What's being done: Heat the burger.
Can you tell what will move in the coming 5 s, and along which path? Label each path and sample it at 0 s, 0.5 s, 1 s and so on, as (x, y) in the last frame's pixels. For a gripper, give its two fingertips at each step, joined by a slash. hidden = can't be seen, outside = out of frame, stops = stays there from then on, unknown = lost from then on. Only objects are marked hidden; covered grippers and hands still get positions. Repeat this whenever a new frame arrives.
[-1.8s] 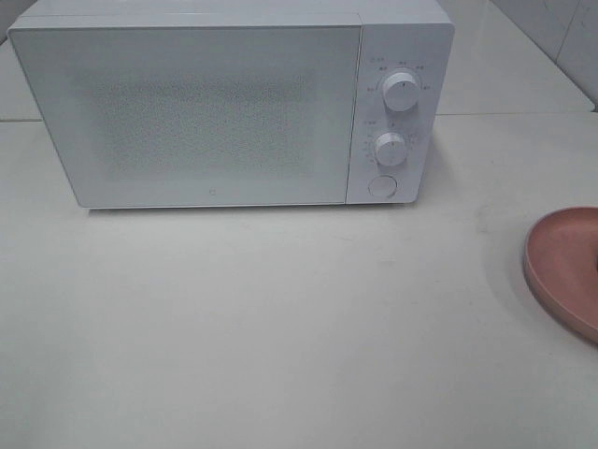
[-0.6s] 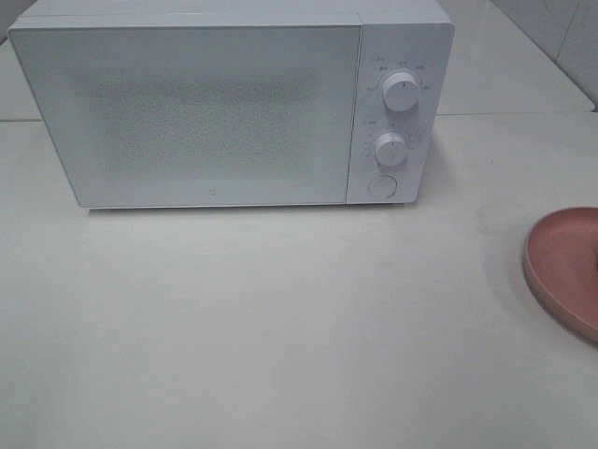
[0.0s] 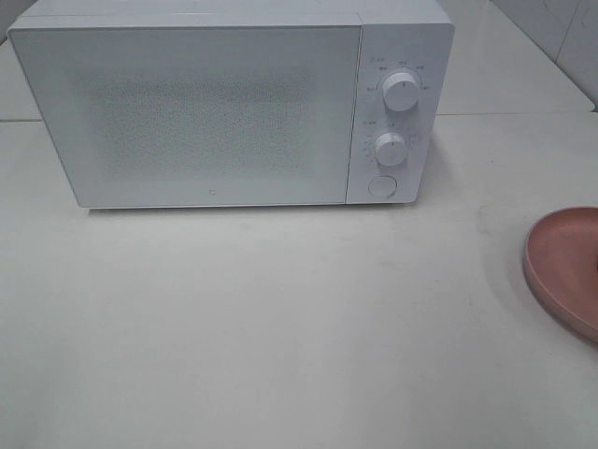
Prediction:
black robot gripper: outside outside outside outside (484, 162)/(490, 156) (438, 202)/(444, 197) (422, 219)/(429, 216) (414, 227)/(421, 225) (431, 217)/(435, 219) (447, 215)/(448, 221) (444, 215)/(445, 222)

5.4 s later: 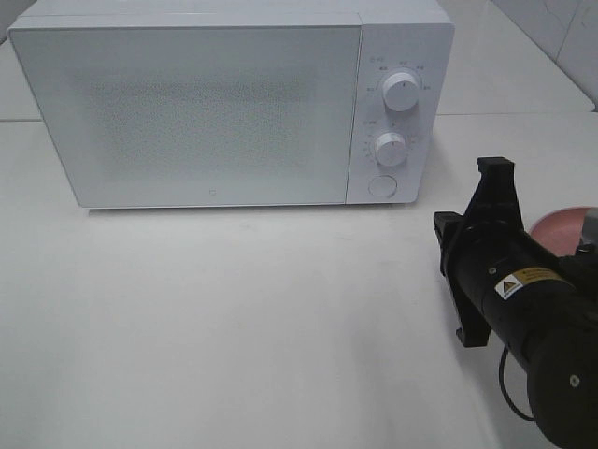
white microwave door: (194, 114) (194, 114) (194, 114) (194, 114) (194, 114) (194, 114) (194, 115) (172, 159) (136, 197) (129, 204) (129, 204)
black robot gripper: (439, 215)/(439, 222) (415, 202)/(415, 208) (396, 196)/(396, 202) (381, 186)/(381, 192) (380, 184)/(380, 190) (379, 184)/(379, 189) (378, 182)/(378, 188) (377, 181)/(377, 187) (377, 181)/(377, 187) (377, 189)/(378, 195) (378, 199)/(379, 205)

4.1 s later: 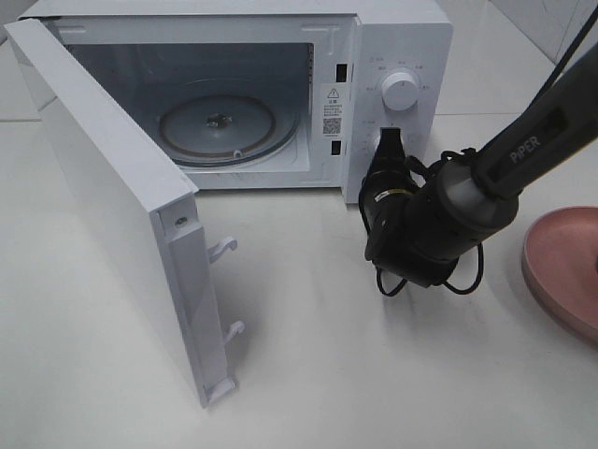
black robot gripper: (377, 181)/(377, 187) (377, 191)/(378, 197) (378, 201)/(380, 207) (379, 211)/(381, 217) (396, 234)/(400, 240) (452, 260)/(457, 265) (503, 264)/(510, 266) (555, 248)/(569, 247) (554, 251)/(595, 242) (533, 274)/(596, 261) (515, 298)/(594, 280)

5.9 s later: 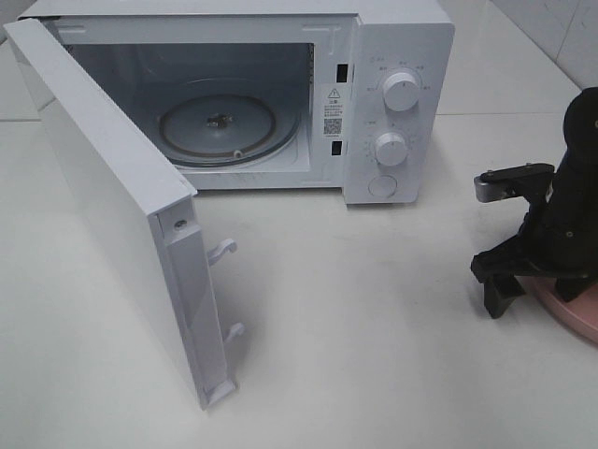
pink plate: (581, 273) (581, 273) (582, 274) (584, 275) (585, 272) (587, 269) (589, 267) hidden hidden (587, 241) (578, 237)
black robot gripper: (494, 316)/(567, 300) (516, 312)/(560, 300) (526, 310)/(556, 298) (535, 307)/(552, 296) (543, 308)/(556, 296) (550, 309)/(561, 297) (556, 310)/(566, 298) (558, 310)/(568, 298) (561, 311)/(570, 299) (556, 306)/(563, 294) (544, 299)/(548, 286)

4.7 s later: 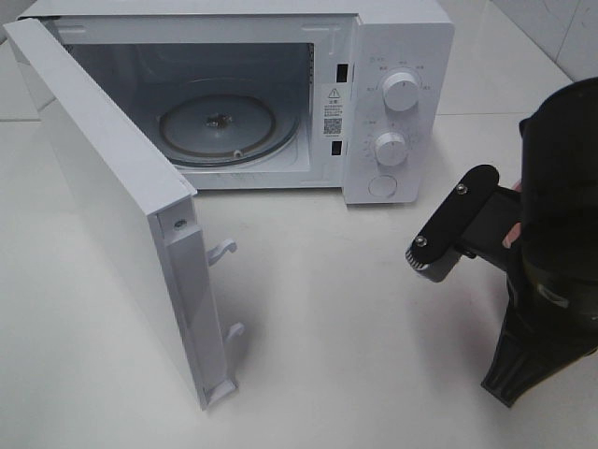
pink plate: (587, 241) (572, 234) (534, 234) (492, 230) (449, 225) (404, 218) (359, 211) (351, 209) (343, 207) (335, 205) (322, 206)
burger: hidden hidden (561, 196) (513, 189) (464, 181) (407, 168) (349, 155) (338, 155) (326, 155) (314, 155) (302, 159)
black robot gripper: (553, 303)/(559, 291) (537, 296)/(541, 283) (518, 291)/(520, 277) (492, 286)/(494, 272) (466, 280)/(467, 266) (438, 270)/(440, 256) (410, 259)/(412, 246) (412, 251)/(414, 238) (413, 242)/(415, 231) (411, 236)/(414, 225) (395, 237)/(398, 226)

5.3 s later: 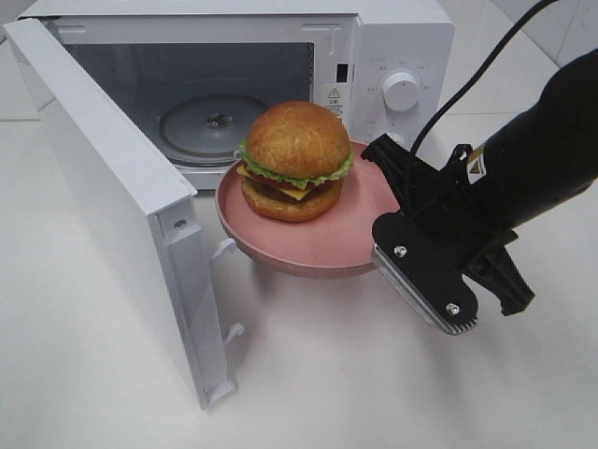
pink plate: (315, 207) (276, 189) (252, 173) (235, 162) (224, 148) (219, 133) (219, 122) (215, 120) (211, 124) (210, 127) (209, 129)
burger: (295, 161) (257, 144) (239, 133) (225, 126) (218, 113) (217, 95) (219, 85) (215, 83) (211, 86) (210, 89) (209, 91)
black robot gripper: (385, 238)/(389, 226) (341, 218)/(345, 208) (309, 199)/(313, 189) (285, 183)/(289, 174) (267, 166)/(270, 157) (256, 152)/(259, 143) (251, 141)/(254, 132) (245, 140)/(248, 131) (240, 144)/(243, 132) (238, 147)/(242, 131) (237, 150)/(241, 131)

